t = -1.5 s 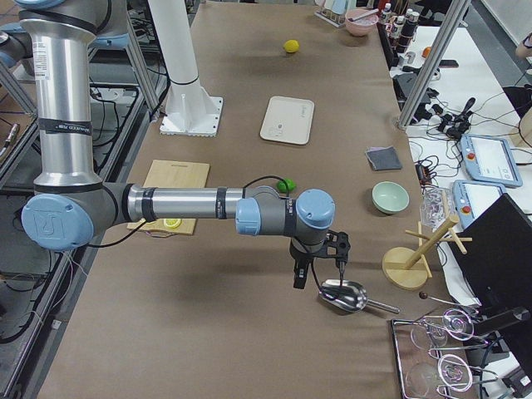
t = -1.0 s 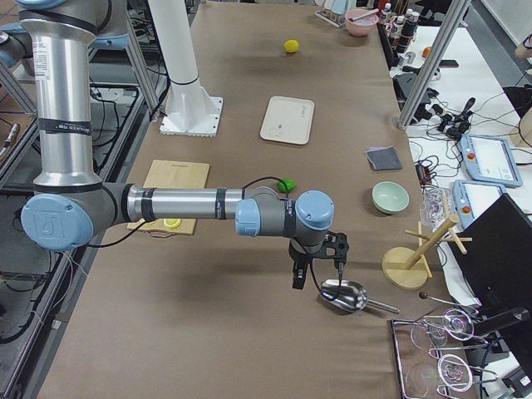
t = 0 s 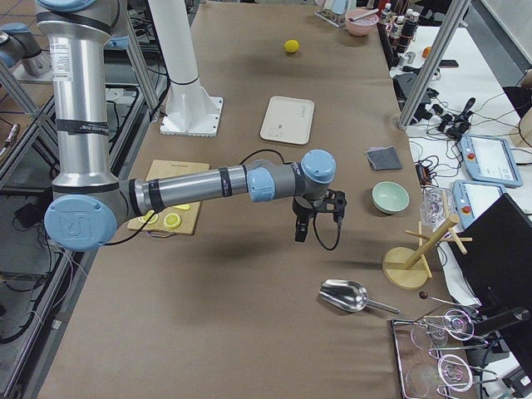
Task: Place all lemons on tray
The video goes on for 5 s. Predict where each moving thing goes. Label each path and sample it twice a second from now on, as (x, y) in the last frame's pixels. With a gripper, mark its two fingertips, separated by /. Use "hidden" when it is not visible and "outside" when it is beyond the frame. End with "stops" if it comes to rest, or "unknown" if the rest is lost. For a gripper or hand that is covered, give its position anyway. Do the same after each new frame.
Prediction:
yellow lemon: (291, 47) (291, 47) (291, 47) (291, 47) (291, 47) (291, 47) (291, 47) (290, 46) (289, 45) (297, 38) (310, 30)
green lime: hidden hidden (285, 185) (285, 185) (285, 185) (285, 185) (285, 185) (288, 171) (293, 150) (294, 133) (292, 125)
robot's left gripper: outside outside/(307, 6) (306, 6)/(309, 14) (303, 18)/(306, 26) (299, 32)/(302, 39) (296, 39)/(300, 46) (291, 41)/(294, 48) (290, 43)/(292, 49) (289, 44)/(291, 49) (296, 36)/(297, 42) (312, 24)/(314, 30)
robot's right gripper: (301, 212)/(298, 237) (301, 191)/(300, 213) (292, 177)/(292, 197) (287, 175)/(287, 192) (286, 176)/(285, 193) (286, 177)/(286, 194) (285, 181)/(285, 193) (286, 178)/(286, 188) (295, 149)/(295, 159) (293, 128)/(292, 138) (293, 119)/(293, 129)

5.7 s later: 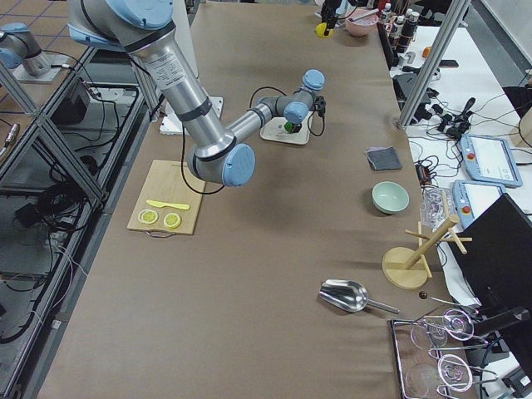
yellow lemon: (323, 31) (314, 52) (304, 74) (296, 93) (292, 102) stops
robot's left gripper: (322, 28)/(325, 35) (312, 50)/(316, 57) (299, 71)/(303, 79) (295, 90)/(299, 98) (291, 99)/(294, 107) (289, 101)/(292, 109) (290, 96)/(294, 107) (300, 76)/(305, 86) (306, 48)/(310, 58) (310, 26)/(312, 35) (310, 10)/(312, 19)
robot's right gripper: (290, 117)/(292, 132) (301, 118)/(302, 136) (309, 135)/(310, 154) (313, 143)/(315, 162) (294, 155)/(296, 176) (277, 164)/(279, 187) (281, 182)/(282, 205) (286, 207)/(282, 232) (283, 230)/(279, 255) (281, 246)/(276, 272) (281, 248)/(276, 275)

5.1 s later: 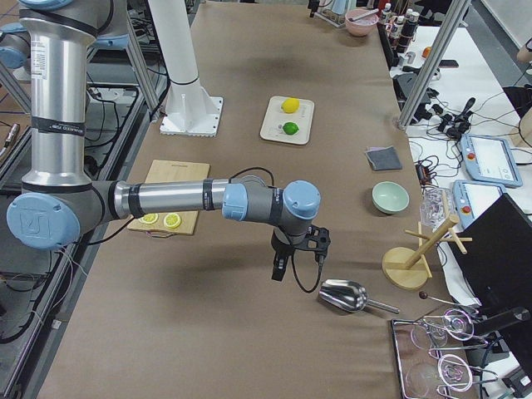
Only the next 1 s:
robot's left gripper: (310, 9)/(311, 17) outside/(298, 7) outside

